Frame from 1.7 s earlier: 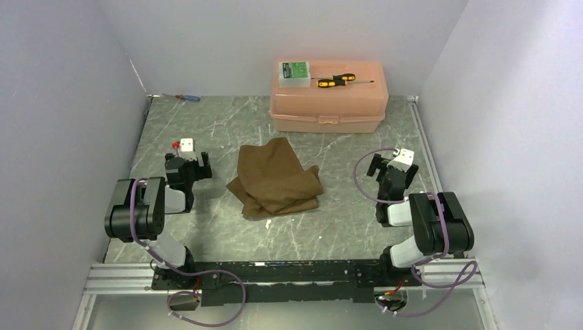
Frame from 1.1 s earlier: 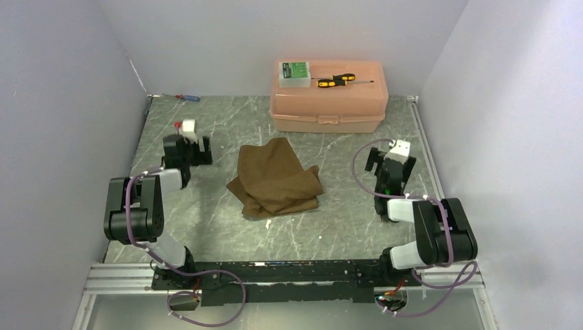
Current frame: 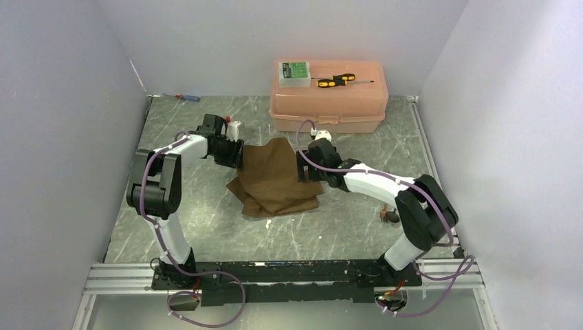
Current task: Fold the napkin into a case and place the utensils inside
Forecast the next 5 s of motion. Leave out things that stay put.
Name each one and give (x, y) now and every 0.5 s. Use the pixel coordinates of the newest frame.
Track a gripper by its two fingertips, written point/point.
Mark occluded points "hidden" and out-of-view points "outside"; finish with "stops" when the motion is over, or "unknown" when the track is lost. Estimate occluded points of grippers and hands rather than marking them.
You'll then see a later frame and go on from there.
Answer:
brown cloth napkin: (274, 180) (276, 167) (279, 155) (278, 158) (276, 174) (274, 189) (273, 196) (273, 196) (275, 197) (280, 200) (285, 204)
robot's left gripper: (234, 166)/(243, 168) (243, 161)/(243, 161) (244, 120)/(244, 120) (237, 87)/(237, 87) (228, 67)/(228, 67) (224, 178)/(224, 178) (215, 178)/(224, 184) (209, 173)/(224, 176) (218, 177)/(232, 180) (233, 163)/(244, 166) (254, 160)/(263, 165)
robot's right gripper: (299, 173)/(322, 171) (305, 173)/(305, 173) (325, 159)/(326, 159) (334, 107)/(335, 107) (334, 98)/(335, 98) (294, 201)/(294, 201) (298, 175)/(315, 167) (289, 162)/(306, 155) (299, 172)/(306, 170) (317, 199)/(328, 199) (324, 157)/(342, 158)

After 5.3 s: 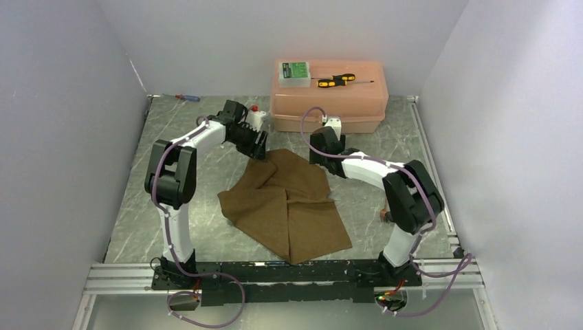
brown cloth napkin: (287, 205) (287, 205) (287, 205) (287, 205) (287, 205) (287, 205) (287, 205) (287, 205) (287, 205) (287, 205) (276, 198)
robot's left gripper: (257, 155)/(266, 160) (262, 155)/(267, 158) (260, 158)/(269, 163) (265, 161)/(265, 161) (263, 142)/(263, 142) (258, 160)/(269, 165) (262, 157)/(272, 160) (269, 161)/(276, 164) (272, 164)/(272, 164) (271, 160)/(271, 160) (230, 136)/(230, 136)
robot's right gripper: (316, 155)/(334, 156) (307, 153)/(324, 153) (300, 156)/(316, 156) (302, 155)/(305, 155) (306, 149)/(306, 149) (302, 150)/(312, 150) (300, 158)/(312, 157) (300, 157)/(312, 156) (299, 157)/(310, 156) (300, 157)/(304, 157) (316, 157)/(317, 157)

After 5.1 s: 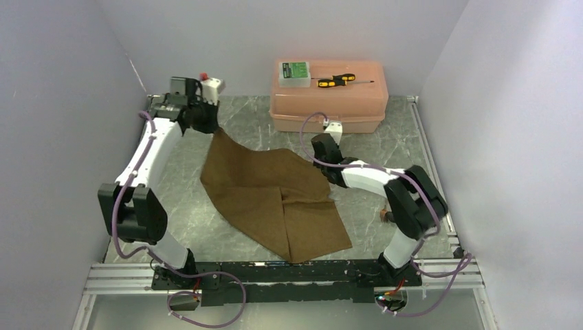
brown cloth napkin: (274, 196) (273, 195) (273, 195) (275, 185) (280, 160) (275, 159) (271, 158) (259, 158) (253, 174) (271, 191) (291, 206)
robot's left gripper: (219, 128)/(219, 128) (208, 137)/(208, 137) (205, 142)/(205, 142) (204, 122)/(204, 122) (199, 90)/(199, 90) (184, 105)/(184, 105) (180, 95)/(180, 95) (158, 99)/(158, 99) (145, 109)/(145, 109) (184, 114)/(184, 114) (223, 133)/(227, 136)
robot's right gripper: (321, 155)/(321, 155) (295, 151)/(313, 151) (289, 152)/(300, 151) (305, 136)/(306, 136) (323, 121)/(324, 121) (323, 129)/(324, 129) (325, 126)/(325, 126) (320, 133)/(320, 133) (322, 131)/(322, 131) (329, 121)/(330, 121) (320, 134)/(334, 132)

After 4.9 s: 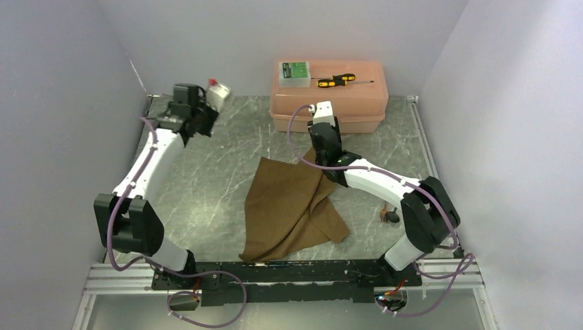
brown cloth napkin: (291, 206) (291, 206) (286, 201) (280, 195) (274, 191) (274, 191) (274, 191) (274, 191) (275, 190) (276, 184) (278, 183)
robot's left gripper: (213, 124)/(214, 124) (255, 164)/(259, 169) (263, 163)/(266, 166) (248, 146)/(249, 148) (211, 139)/(217, 144) (224, 150)/(239, 166) (238, 221)/(240, 242) (231, 230)/(229, 253) (234, 234)/(233, 240) (227, 214)/(227, 214) (212, 211)/(212, 211)
robot's right gripper: (322, 132)/(333, 130) (324, 144)/(347, 145) (323, 177)/(343, 178) (317, 181)/(339, 182) (309, 190)/(334, 190) (321, 208)/(346, 207) (319, 224)/(343, 220) (321, 219)/(342, 218) (327, 214)/(339, 215) (332, 209)/(333, 210) (324, 211)/(342, 211)

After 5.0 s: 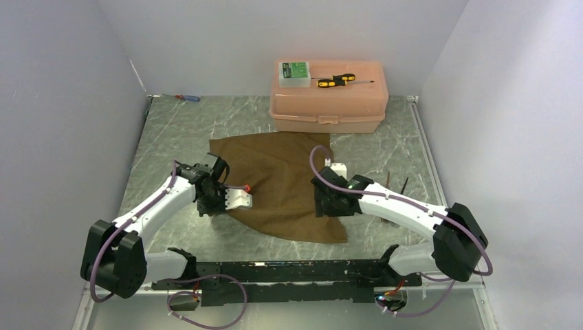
brown cloth napkin: (278, 183) (278, 183) (276, 184) (270, 192) (269, 177) (269, 172) stops
robot's left gripper: (212, 212)/(212, 212) (213, 213)/(213, 213) (213, 208)/(213, 208) (203, 225)/(203, 225) (206, 185)/(206, 185) (204, 162)/(211, 173) (209, 155)/(217, 166) (229, 166)/(235, 176) (241, 165)/(247, 177) (250, 165)/(256, 180) (249, 157)/(256, 172)
robot's right gripper: (321, 213)/(340, 212) (332, 235)/(352, 235) (336, 228)/(337, 228) (339, 233)/(339, 233) (330, 180)/(330, 180) (322, 160)/(327, 161) (327, 149)/(337, 152) (333, 156)/(338, 157) (314, 173)/(314, 173) stops

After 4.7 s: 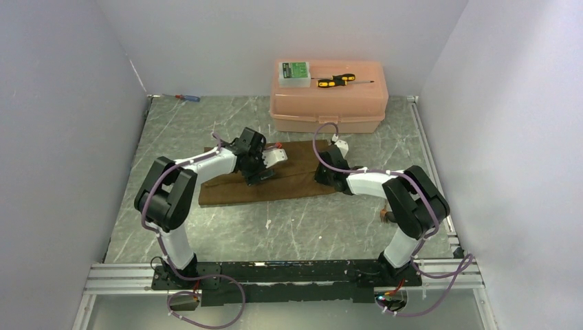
brown cloth napkin: (269, 172) (269, 172) (269, 172) (269, 172) (269, 172) (269, 172) (269, 172) (269, 172) (269, 172) (270, 172) (288, 177)
robot's left gripper: (250, 163)/(256, 179) (246, 151)/(254, 165) (243, 134)/(251, 147) (233, 130)/(243, 143) (220, 149)/(231, 162) (211, 171)/(221, 183) (205, 185)/(213, 197) (205, 184)/(213, 197) (205, 184)/(213, 197) (200, 163)/(212, 176) (194, 167)/(206, 179)
robot's right gripper: (316, 176)/(316, 176) (316, 175)/(316, 175) (316, 175)/(317, 175) (326, 152)/(326, 152) (329, 146)/(329, 146) (320, 173)/(320, 173) (321, 185)/(321, 185) (327, 188)/(339, 193) (333, 191)/(346, 196) (337, 191)/(337, 191) (360, 194)/(360, 194)

